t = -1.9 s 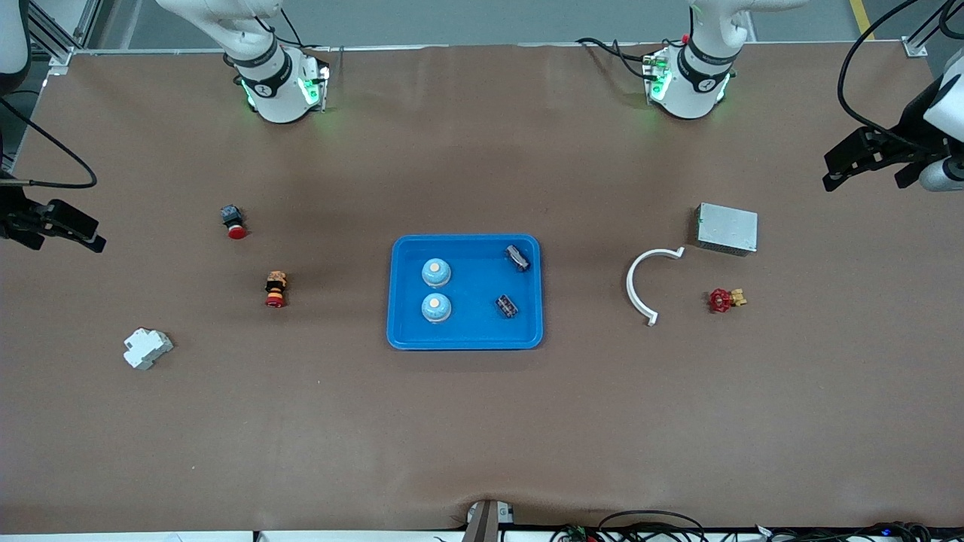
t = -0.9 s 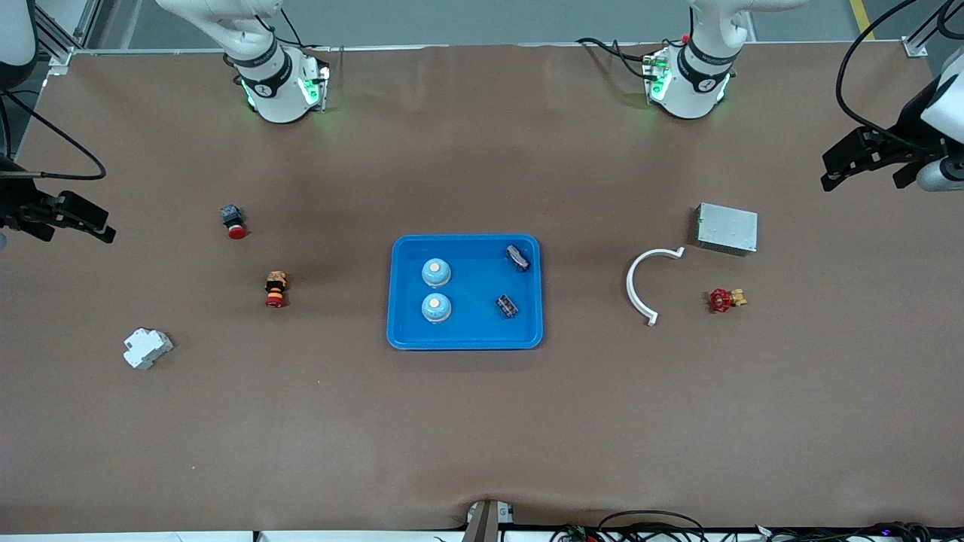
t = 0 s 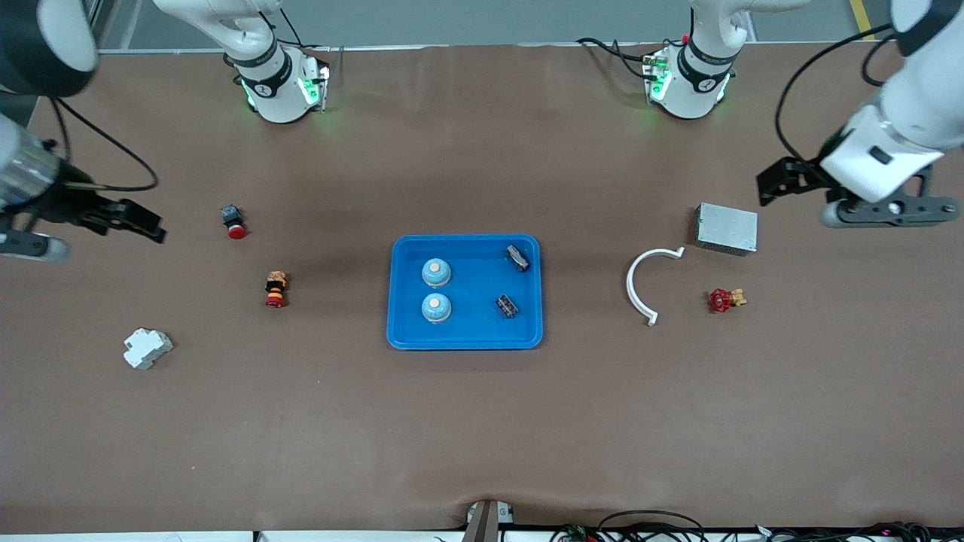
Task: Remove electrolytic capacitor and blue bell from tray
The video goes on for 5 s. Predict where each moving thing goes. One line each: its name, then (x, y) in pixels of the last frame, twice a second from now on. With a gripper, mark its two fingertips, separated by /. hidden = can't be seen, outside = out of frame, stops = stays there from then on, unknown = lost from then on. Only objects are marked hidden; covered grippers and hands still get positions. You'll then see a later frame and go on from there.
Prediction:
blue bell: (435, 273) (435, 273) (435, 273) hidden hidden hidden (435, 273) (435, 273) (435, 270) (420, 255) (366, 247)
robot's left gripper: (765, 202)/(826, 201) (673, 182)/(731, 177) (607, 187)/(659, 176) (550, 248)/(594, 232) (512, 281)/(550, 262) (510, 294)/(544, 273) (499, 297)/(531, 275) (496, 305)/(528, 284) (494, 309)/(525, 288) (497, 305)/(517, 292) (499, 305)/(510, 297)
robot's right gripper: (109, 231)/(160, 238) (247, 245)/(292, 255) (348, 266)/(388, 277) (398, 278)/(437, 290) (418, 273)/(456, 283) (418, 273)/(455, 283) (419, 269)/(456, 278) (421, 267)/(457, 276) (430, 267)/(454, 272) (417, 247)/(443, 254) (359, 229)/(388, 233)

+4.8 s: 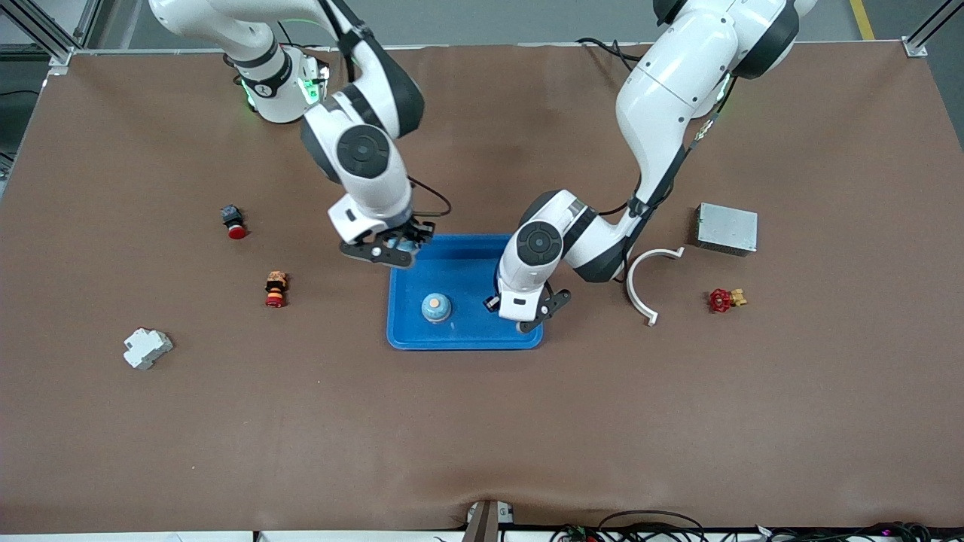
blue bell: (407, 242) (308, 253) (240, 265) (217, 278) (224, 288) (228, 290) (230, 292) (230, 292) hidden hidden (230, 292)
robot's left gripper: (500, 304)/(511, 296) (503, 310)/(515, 301) (542, 297)/(556, 288) (626, 259)/(642, 254) (693, 264)/(709, 262) (681, 288)/(696, 287) (685, 297)/(700, 296) (681, 300)/(695, 299) (680, 300)/(694, 299) (675, 301)/(700, 299) (670, 303)/(709, 299)
robot's right gripper: (389, 237)/(417, 242) (300, 238)/(329, 239) (208, 265)/(236, 262) (203, 277)/(230, 274) (210, 287)/(235, 285) (217, 292)/(241, 290) (206, 293)/(244, 290) (228, 295)/(268, 294) (296, 281)/(337, 286) (379, 282)/(419, 293) (410, 298)/(447, 311)

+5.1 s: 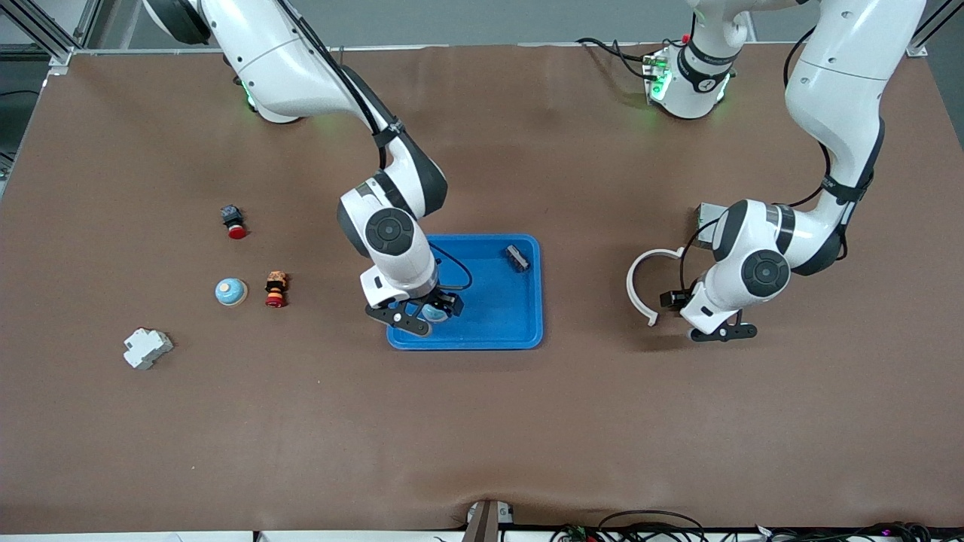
robot's left gripper: (670, 303)/(709, 299) (673, 286)/(715, 280) (629, 270)/(671, 256) (560, 266)/(596, 242) (517, 281)/(545, 251) (506, 275)/(531, 245) (506, 272)/(530, 244) (506, 272)/(530, 244) (502, 278)/(526, 249) (500, 281)/(524, 253) (503, 281)/(519, 262)
robot's right gripper: (412, 299)/(449, 312) (417, 307)/(454, 320) (415, 309)/(452, 321) (422, 313)/(445, 321) (423, 312)/(446, 321) (421, 313)/(438, 321) (401, 328)/(402, 328) (343, 345)/(343, 345) (260, 361)/(260, 361) (260, 361)/(261, 361) (328, 344)/(329, 345)

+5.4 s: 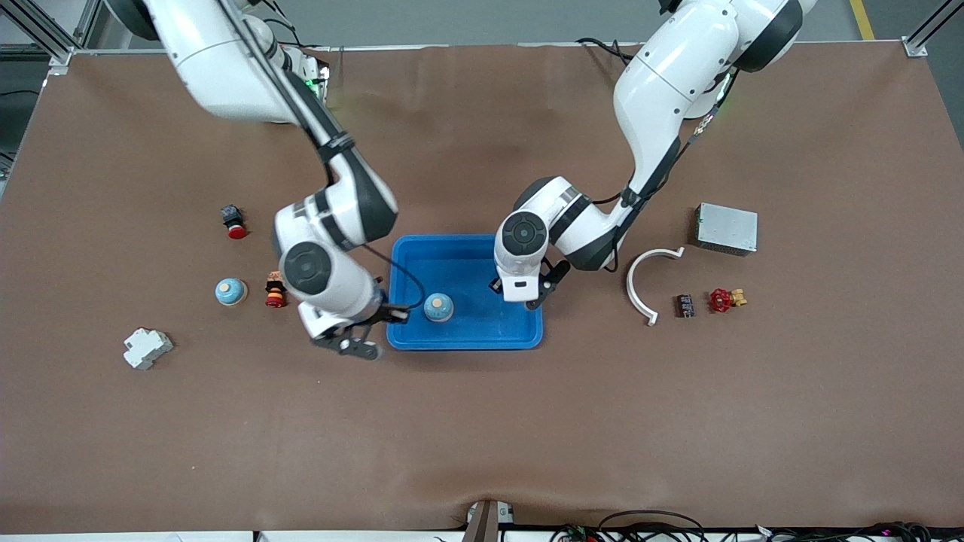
blue bell: (438, 307) (438, 307) (438, 307) (438, 307) (438, 307) (438, 307) (438, 307) hidden (272, 343) (221, 345) (209, 344)
black electrolytic capacitor: hidden hidden hidden hidden (822, 250) (804, 275) (779, 299) (763, 303) (763, 305) (767, 305) (773, 304)
robot's left gripper: (507, 279)/(515, 269) (521, 284)/(531, 273) (585, 249)/(599, 239) (708, 218)/(725, 213) (809, 236)/(825, 236) (787, 286)/(802, 287) (774, 300)/(789, 300) (763, 306)/(778, 306) (762, 308)/(777, 308) (758, 311)/(793, 311) (778, 303)/(821, 302)
robot's right gripper: (391, 317)/(392, 318) (428, 299)/(438, 302) (423, 295)/(458, 306) (412, 305)/(449, 316) (417, 307)/(454, 318) (422, 308)/(453, 317) (413, 307)/(439, 316) (342, 330)/(371, 335) (267, 349)/(297, 349) (197, 351)/(226, 346) (197, 351)/(224, 346)

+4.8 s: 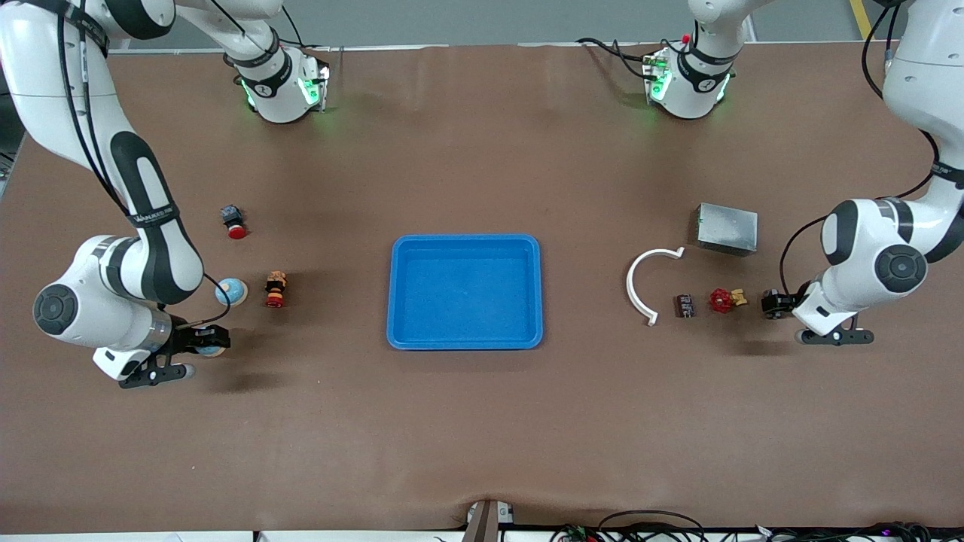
robot's left gripper: (771, 310)/(812, 309) (800, 286)/(843, 287) (832, 246)/(877, 248) (868, 215)/(919, 217) (851, 199)/(907, 201) (824, 201)/(881, 201) (809, 203)/(866, 204) (808, 206)/(865, 207) (809, 207)/(866, 206) (814, 207)/(871, 206) (817, 207)/(875, 207)
robot's right gripper: (199, 349)/(226, 344) (198, 354)/(225, 349) (197, 356)/(224, 350) (198, 357)/(224, 351) (195, 357)/(226, 351) (194, 358)/(231, 351) (195, 358)/(232, 351) (197, 359)/(234, 351) (200, 359)/(237, 351) (202, 359)/(238, 351) (182, 361)/(219, 349)

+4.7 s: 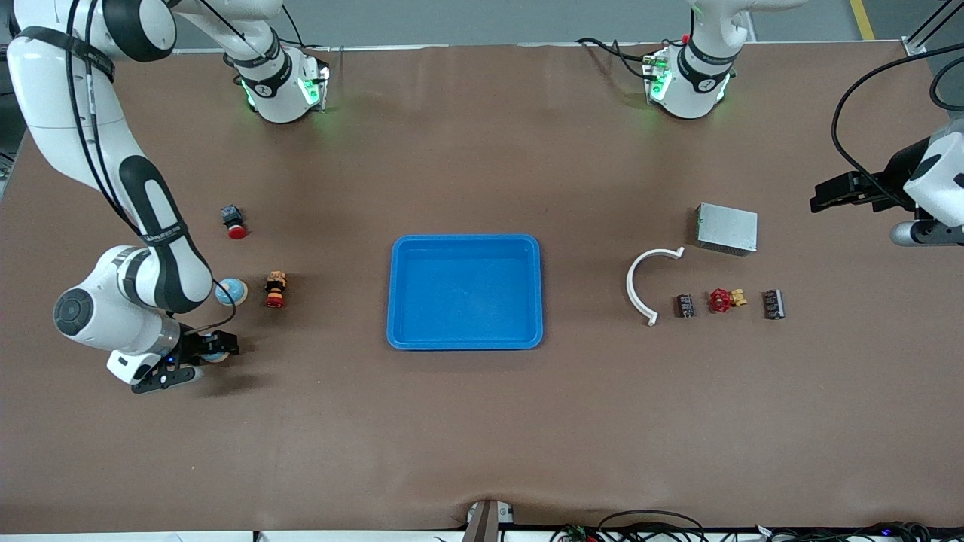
robot's right gripper: (198, 361)/(235, 351) (177, 357)/(214, 345) (170, 349)/(209, 338) (179, 351)/(217, 342) (191, 349)/(227, 340) (194, 348)/(230, 339) (198, 348)/(235, 339) (197, 348)/(234, 339) (191, 352)/(229, 343) (175, 344)/(215, 334) (150, 328)/(193, 319)

